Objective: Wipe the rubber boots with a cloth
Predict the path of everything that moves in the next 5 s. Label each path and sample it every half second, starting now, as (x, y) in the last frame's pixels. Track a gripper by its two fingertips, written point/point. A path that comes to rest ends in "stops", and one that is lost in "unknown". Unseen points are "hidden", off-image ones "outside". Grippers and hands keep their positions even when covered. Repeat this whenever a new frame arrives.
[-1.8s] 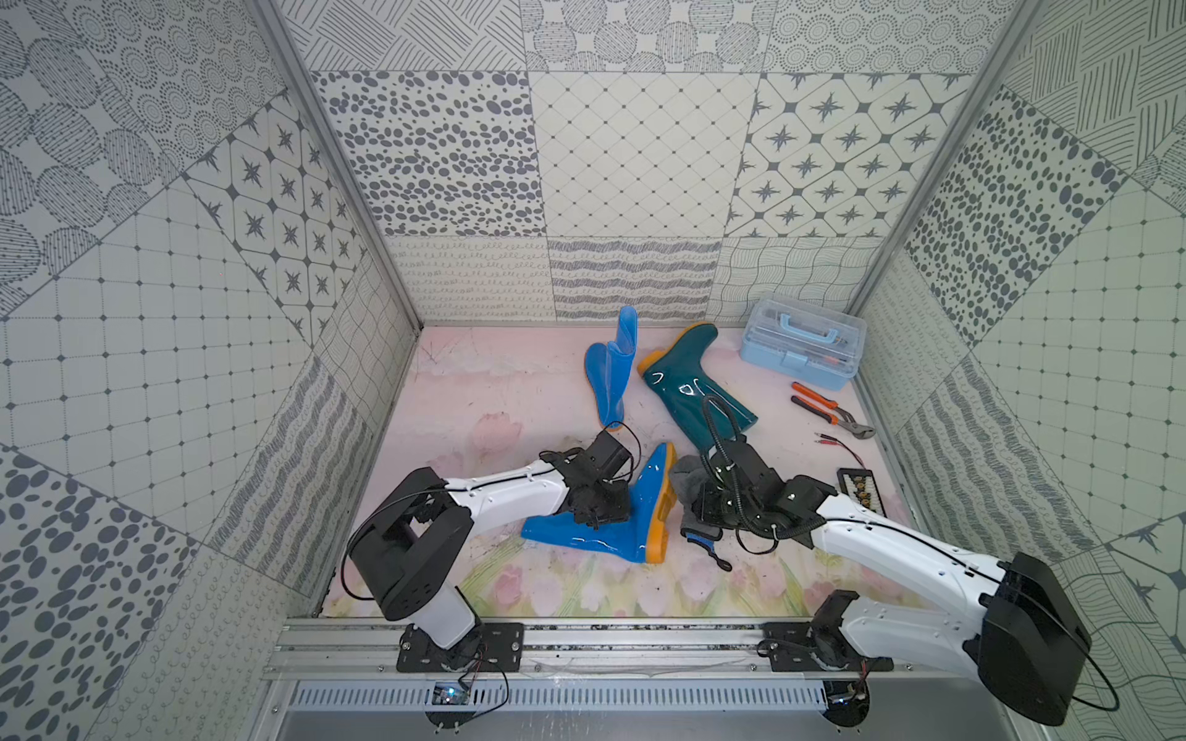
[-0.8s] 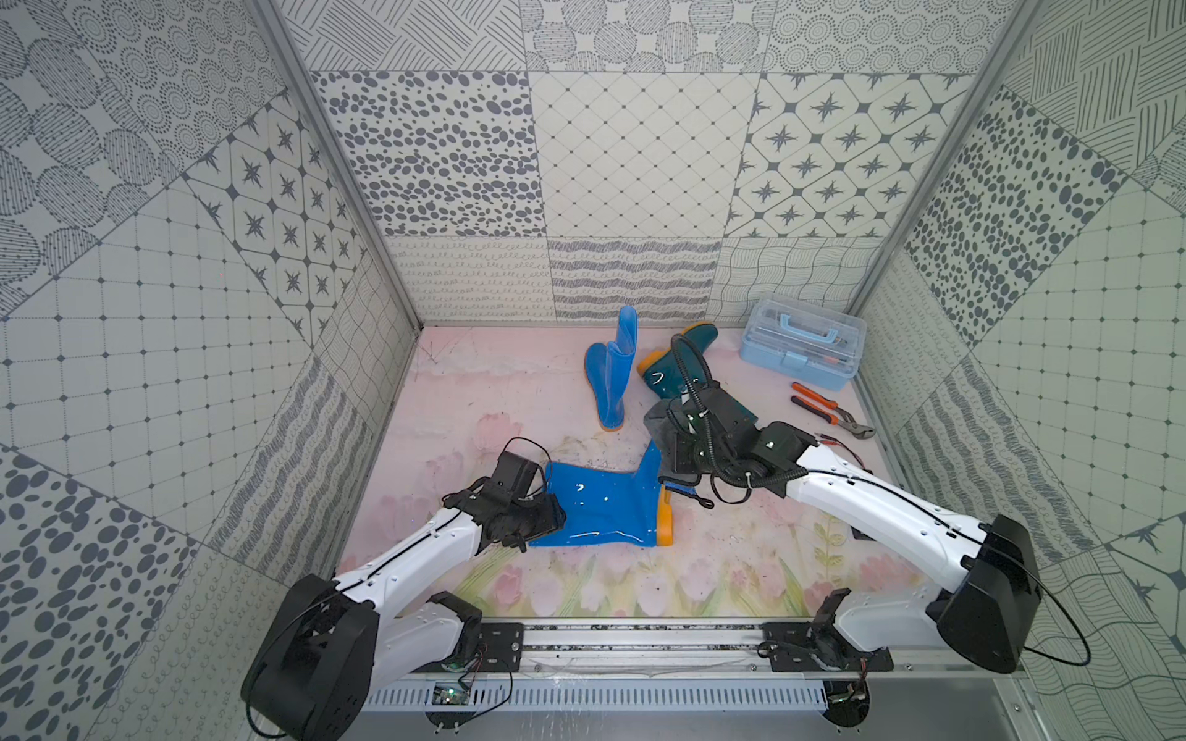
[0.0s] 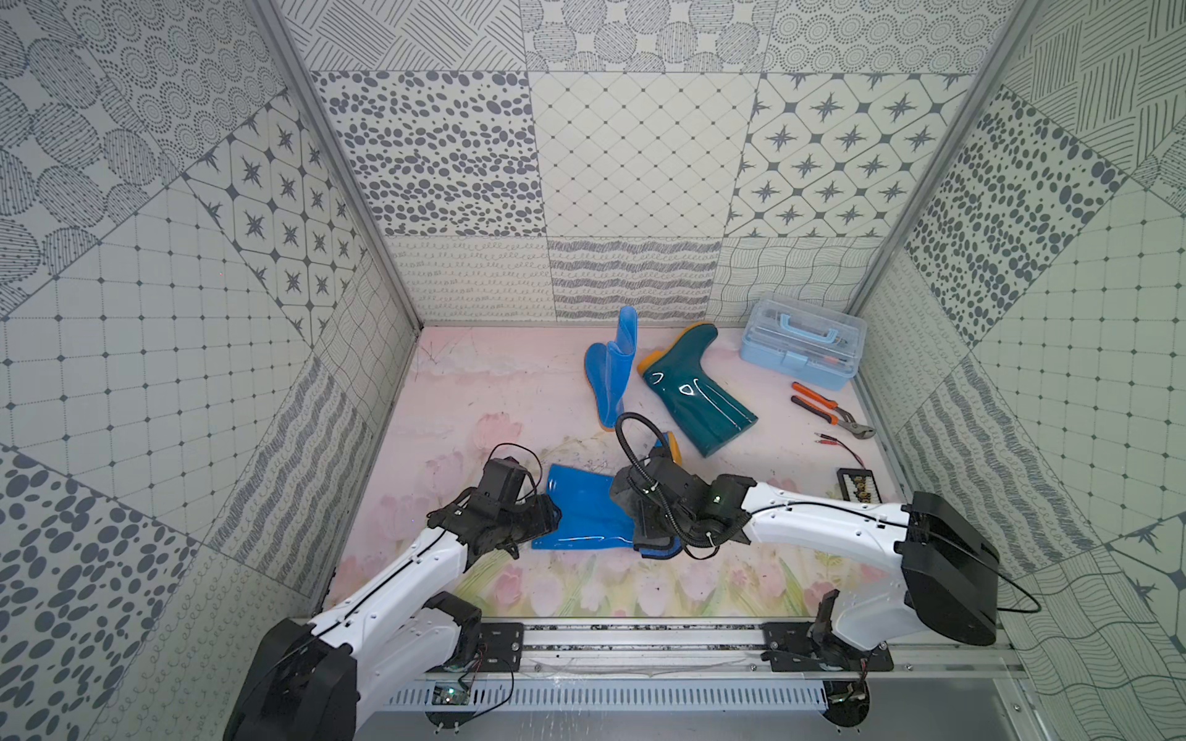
blue rubber boot: (613, 504) (615, 506) (645, 509) (639, 511) stops
grey cloth: (643, 504) (656, 459) (586, 508) (606, 510) (627, 513) (649, 515) (638, 527) (621, 516) (600, 489) (678, 435) (676, 489)
robot's left gripper: (532, 525)/(559, 514) (544, 514)/(567, 502) (575, 526)/(575, 525) (571, 524)/(572, 524) (565, 531)/(566, 531) (564, 534)/(565, 534) (561, 536)/(561, 536) (562, 536)/(563, 536) (564, 531)/(565, 531) (565, 531)/(566, 531) (562, 539)/(580, 529)
robot's right gripper: (644, 517)/(648, 516) (657, 471)/(662, 471) (582, 517)/(587, 516) (647, 511)/(652, 511) (570, 543)/(574, 542) (649, 526)/(653, 526) (571, 563)/(576, 563) (654, 522)/(659, 522) (599, 504)/(603, 504) (670, 445)/(674, 446) (667, 488)/(671, 489)

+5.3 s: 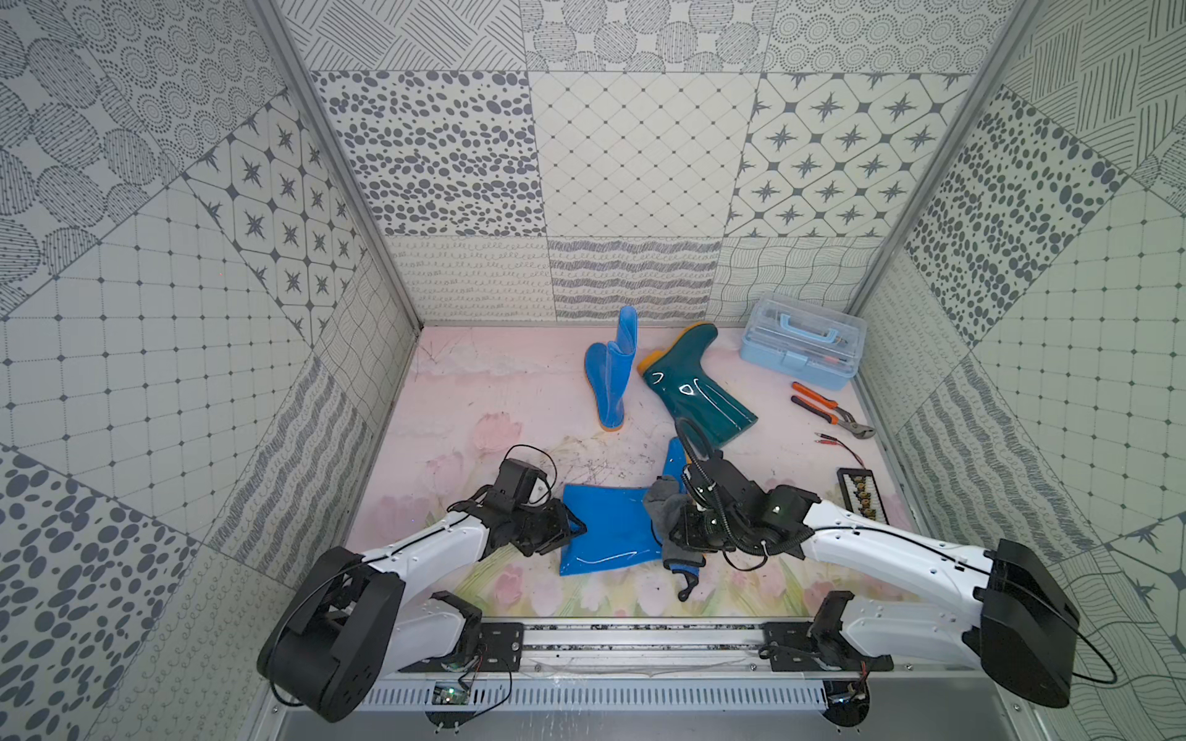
blue rubber boot: (636, 517) (636, 513) (628, 515) (626, 516) (623, 516) (619, 514) (614, 513) stops
grey cloth: (674, 521) (682, 519) (613, 556) (649, 544) (616, 557) (603, 547) (628, 513) (628, 485) (628, 458) (717, 443) (725, 472)
robot's left gripper: (574, 537)/(585, 530) (581, 525)/(583, 524) (577, 528)/(578, 528) (570, 532)/(571, 531) (571, 533)/(573, 532) (568, 534)/(569, 534) (565, 534)/(566, 534) (565, 530)/(566, 529) (565, 527)/(566, 526) (570, 513)/(572, 513) (574, 497)/(575, 497)
robot's right gripper: (670, 538)/(674, 539) (679, 535)/(684, 535) (606, 570)/(611, 568) (607, 573)/(611, 572) (628, 558)/(632, 557) (625, 572)/(629, 571) (594, 521)/(599, 521) (651, 491)/(655, 492) (627, 469)/(631, 469) (708, 450)/(712, 452) (716, 482)/(721, 483)

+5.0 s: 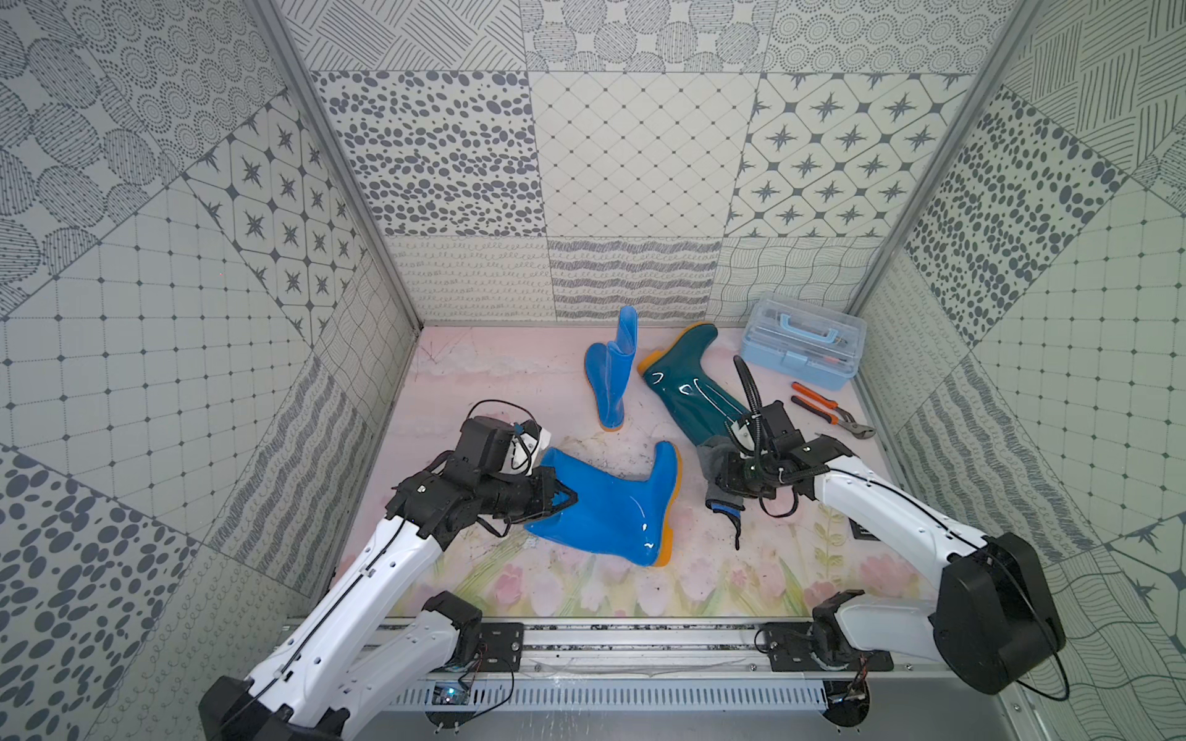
blue rubber boot: (613, 506) (608, 495) (610, 492) (612, 484) (564, 482) (560, 465) (547, 427) (542, 405) (540, 388) (543, 377) (545, 359)
grey cloth: (725, 472) (732, 513) (731, 522) stops
robot's left gripper: (574, 497)/(575, 497) (578, 481)/(580, 481) (589, 477)/(590, 477) (591, 472)/(593, 471) (580, 456)/(582, 455) (570, 437)/(571, 437) (558, 389)/(559, 389) (558, 355)/(559, 355) (545, 343)/(546, 343) (555, 334)/(556, 334) (554, 319)/(555, 319)
robot's right gripper: (716, 482)/(721, 483) (724, 496)/(768, 504) (715, 496)/(763, 488) (592, 589)/(631, 545) (611, 542)/(657, 515) (662, 475)/(705, 475) (672, 457)/(712, 463) (668, 422)/(704, 431) (647, 404)/(680, 412) (638, 395)/(669, 404) (637, 395)/(669, 404)

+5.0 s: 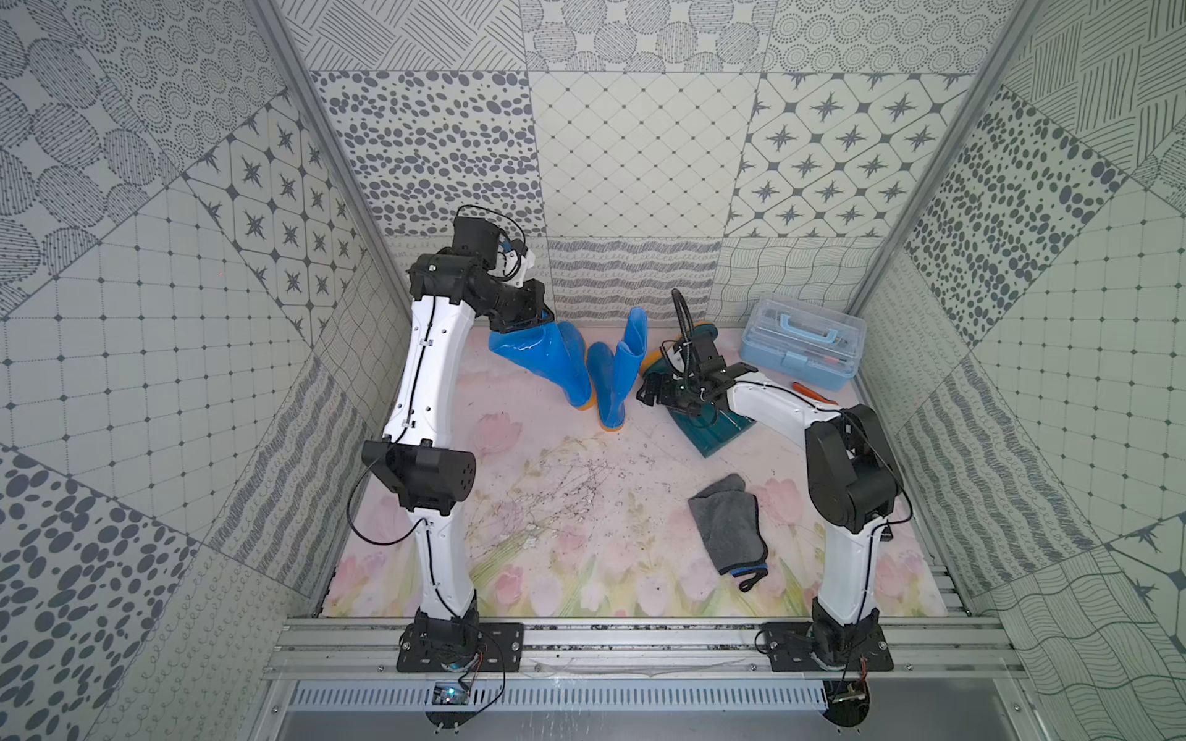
dark green rubber boot: (695, 391) (695, 391) (695, 391) (695, 391) (695, 391) (695, 391) (695, 379) (750, 387) (742, 393) (690, 436) (628, 481)
robot's left gripper: (553, 318)/(554, 318) (559, 336)/(560, 336) (561, 330)/(586, 326) (549, 311)/(589, 306) (519, 329)/(564, 328) (517, 398)/(560, 398) (524, 404)/(564, 404) (530, 413)/(567, 413) (531, 419)/(567, 420) (517, 422)/(555, 420) (502, 439)/(537, 434)
robot's right gripper: (637, 395)/(669, 404) (637, 392)/(668, 400) (643, 391)/(675, 399) (672, 382)/(708, 392) (732, 418)/(767, 438) (732, 411)/(750, 430) (747, 394)/(748, 395) (770, 345)/(770, 346) (749, 363)/(750, 363) (710, 386)/(711, 386) (604, 447)/(605, 447)

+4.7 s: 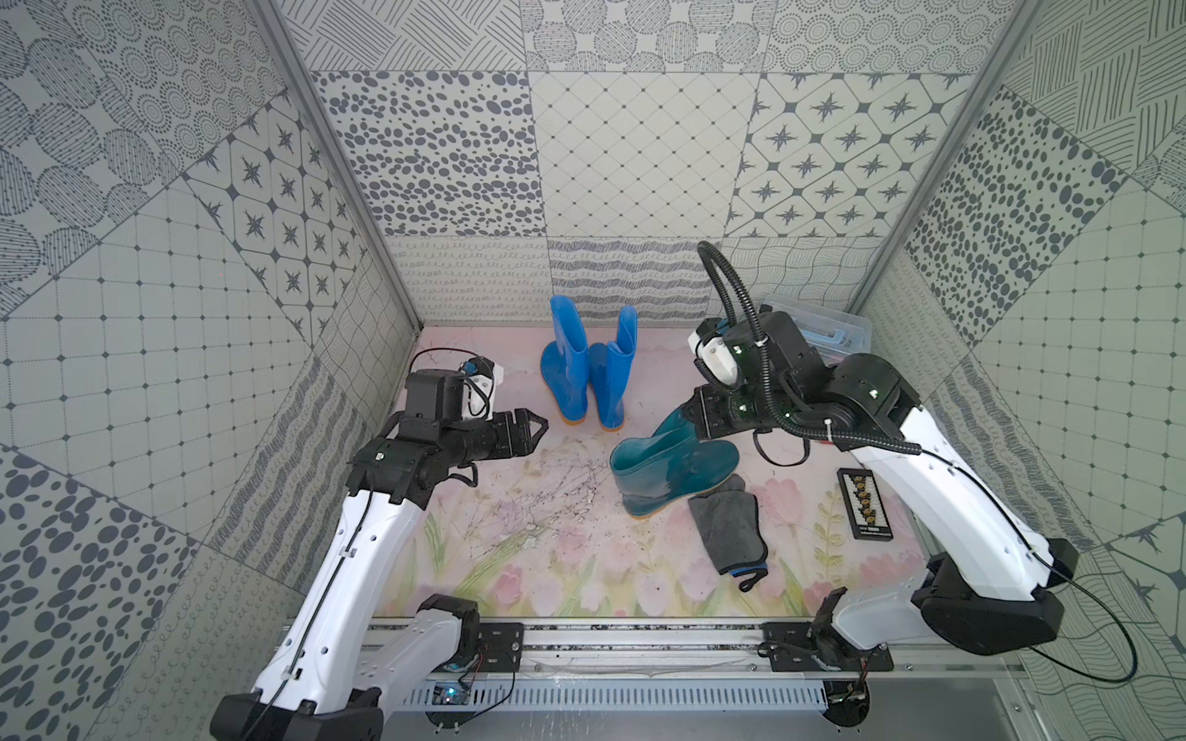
dark green rubber boot: (671, 463) (590, 496) (602, 515) (632, 520) (632, 522) (632, 521) (632, 521) (632, 521) (623, 523) stops
grey cloth: (730, 526) (730, 526) (730, 526) (730, 526) (731, 526) (731, 521) (711, 483) (660, 508) (636, 517) stops
robot's left gripper: (511, 428)/(546, 424) (495, 450)/(530, 444) (510, 486)/(540, 478) (537, 516)/(568, 509) (564, 529)/(593, 524) (557, 524)/(581, 521) (562, 527)/(585, 524) (582, 527)/(584, 526) (569, 541)/(579, 539) stops
robot's right gripper: (682, 412)/(683, 411) (568, 463)/(569, 463) (674, 462)/(675, 462) (691, 451)/(726, 452) (728, 521)/(769, 527) (726, 525)/(728, 525) (730, 474)/(734, 475) (634, 528)/(639, 528) (617, 532)/(621, 531) (653, 550)/(658, 551) (578, 512)/(582, 512)

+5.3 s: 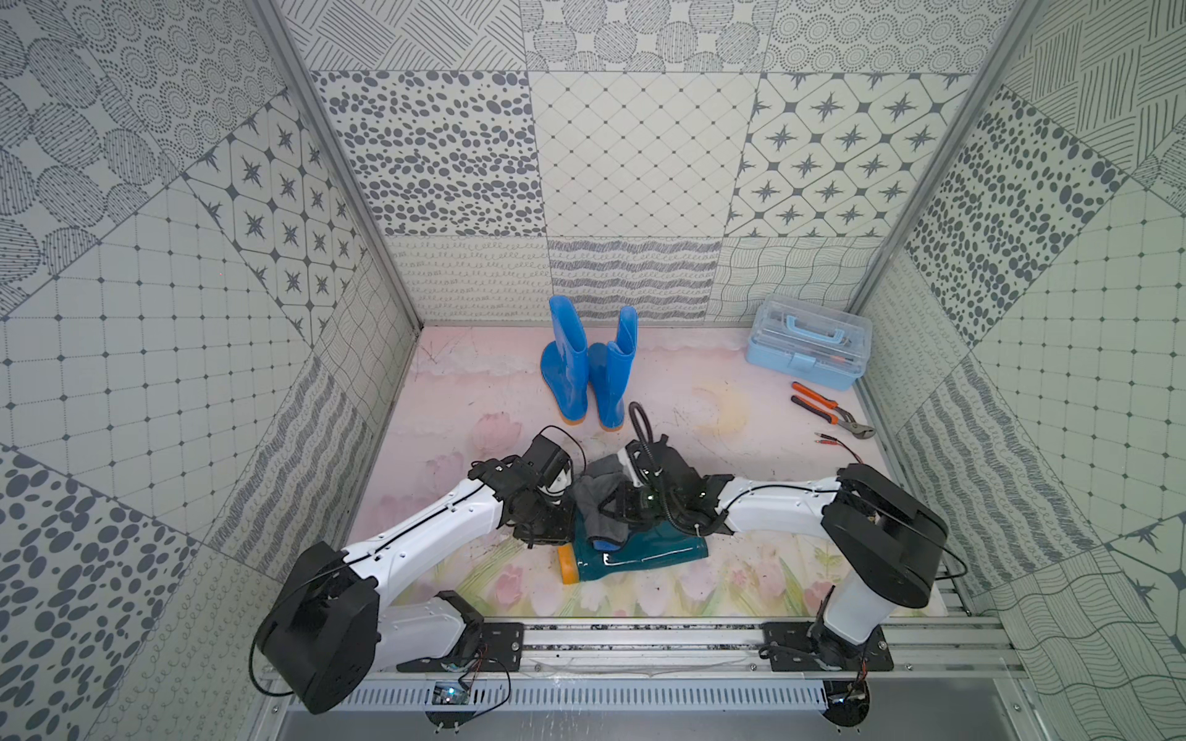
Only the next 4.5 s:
grey cloth: (606, 500) (634, 505) (610, 532) (613, 532) (632, 524) (652, 515) (640, 520) (609, 526) (626, 523) (630, 524)
robot's right gripper: (605, 509)/(609, 510) (645, 510)/(649, 510) (591, 547)/(611, 544) (612, 545)/(616, 545) (608, 542)/(613, 542) (650, 528)/(654, 528) (609, 523)/(614, 522) (601, 540)/(606, 540) (665, 525)/(670, 525) (657, 503)/(662, 503)

